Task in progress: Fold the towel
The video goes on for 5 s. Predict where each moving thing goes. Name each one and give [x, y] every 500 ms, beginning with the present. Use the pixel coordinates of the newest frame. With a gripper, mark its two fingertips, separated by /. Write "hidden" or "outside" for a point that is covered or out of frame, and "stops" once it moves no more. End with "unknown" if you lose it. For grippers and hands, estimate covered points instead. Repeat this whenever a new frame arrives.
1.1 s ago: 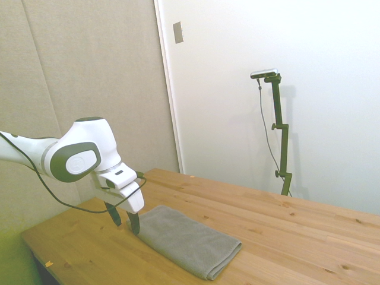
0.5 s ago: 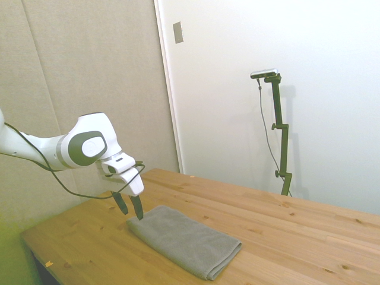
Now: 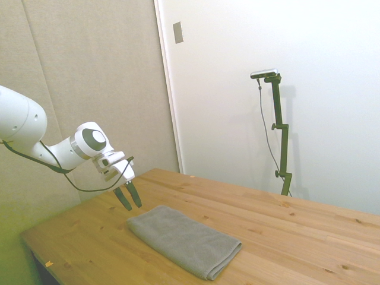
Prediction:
gray towel: [184, 241] [184, 241] [184, 241] [184, 241] [184, 241] [184, 241] [182, 240] [180, 237] [182, 232] [195, 239] [198, 245]
gripper: [139, 205]/[131, 208] [136, 205]/[129, 212] [136, 209]/[129, 216] [142, 210]/[136, 217] [145, 214]/[140, 219] [144, 218]/[141, 221] [139, 220]/[139, 220] [142, 203]/[142, 203] [157, 189]/[157, 189] [184, 212]/[184, 212] [199, 224]/[199, 224]

